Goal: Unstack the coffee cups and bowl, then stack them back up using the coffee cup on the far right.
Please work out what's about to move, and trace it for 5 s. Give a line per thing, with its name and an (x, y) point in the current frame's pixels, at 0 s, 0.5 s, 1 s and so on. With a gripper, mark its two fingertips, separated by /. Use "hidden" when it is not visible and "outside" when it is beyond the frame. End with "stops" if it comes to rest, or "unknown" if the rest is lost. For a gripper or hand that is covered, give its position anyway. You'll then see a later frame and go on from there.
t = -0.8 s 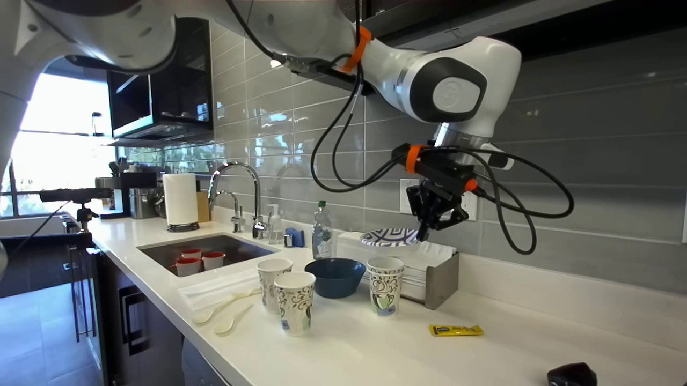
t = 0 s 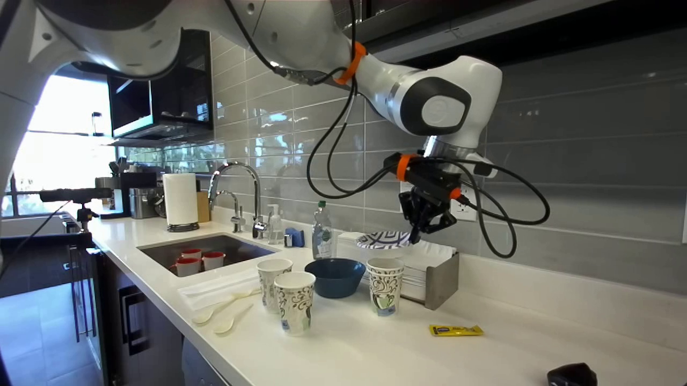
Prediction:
gripper: (414, 244)/(413, 244) (413, 250)/(412, 249) (413, 254)/(413, 253) (415, 256)/(415, 256) (416, 257)/(415, 257) (418, 248)/(417, 247) (418, 248)/(417, 248) (413, 250)/(413, 250) (411, 254)/(411, 254) (412, 258)/(408, 255) (424, 260)/(402, 245)

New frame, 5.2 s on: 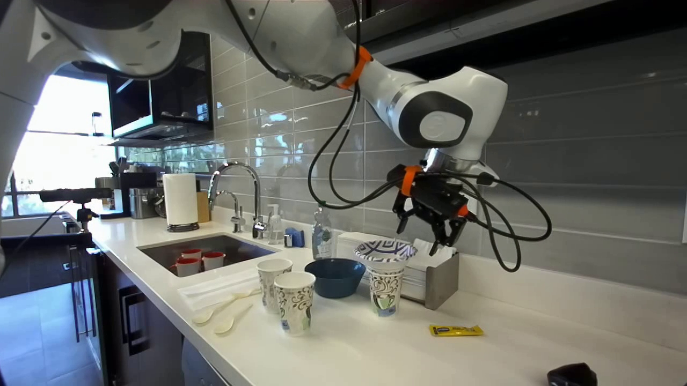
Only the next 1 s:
gripper: (430, 256)/(401, 236) (441, 246)/(405, 223) (440, 241)/(399, 215)

